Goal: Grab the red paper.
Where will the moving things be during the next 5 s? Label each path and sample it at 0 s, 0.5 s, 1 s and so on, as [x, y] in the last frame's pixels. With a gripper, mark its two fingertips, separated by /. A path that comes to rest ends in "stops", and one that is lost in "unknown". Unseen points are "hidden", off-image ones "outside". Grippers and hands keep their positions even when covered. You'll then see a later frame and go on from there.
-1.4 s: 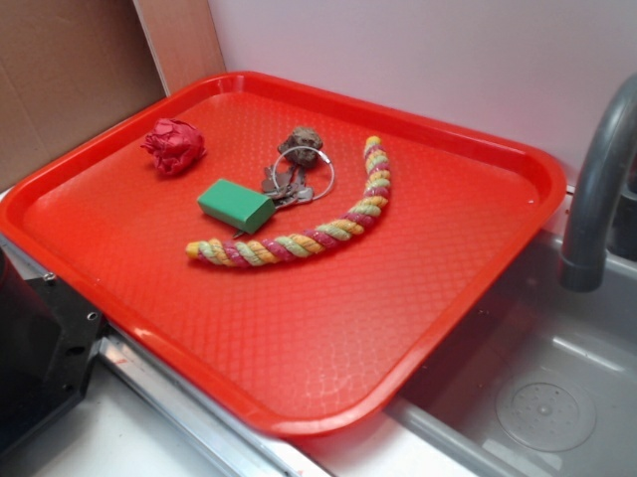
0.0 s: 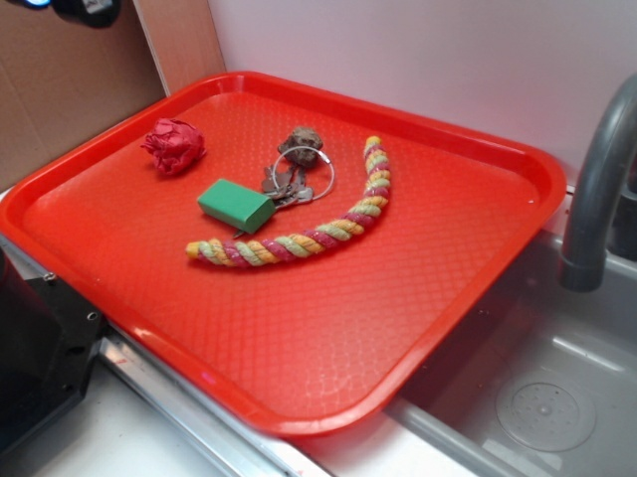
crumpled red paper ball: [174, 146] [174, 146] [174, 146] [172, 148] [162, 156] [152, 164] [153, 185] [164, 173] stops
robot's right gripper: [48, 1]/[101, 15] [85, 46]/[148, 40] [128, 107]/[190, 108] [156, 124]/[212, 129] [161, 141]/[216, 147] [163, 164]/[200, 171] [141, 135]/[194, 143] [115, 84]/[174, 87] [111, 109]/[169, 115] [138, 130]/[193, 139] [152, 153]/[207, 166]

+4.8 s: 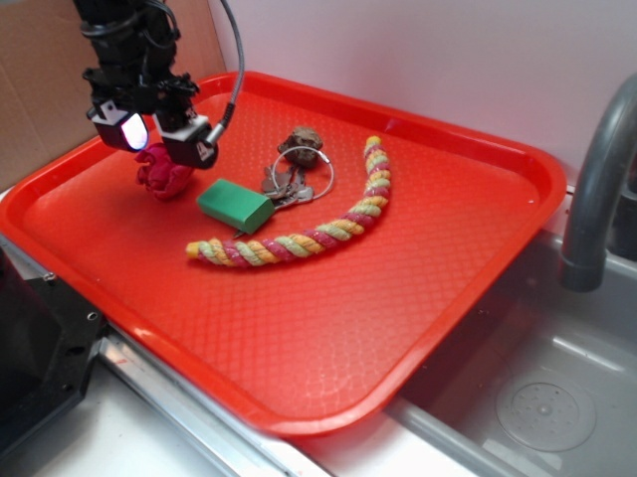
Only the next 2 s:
crumpled red paper ball: [166, 171] [163, 165] [158, 161] [147, 147] [133, 85]
robot's right gripper: [147, 147]/[202, 158] [157, 155]/[211, 169] [152, 165]/[201, 179] [156, 165]/[189, 176] [140, 91]/[175, 99]

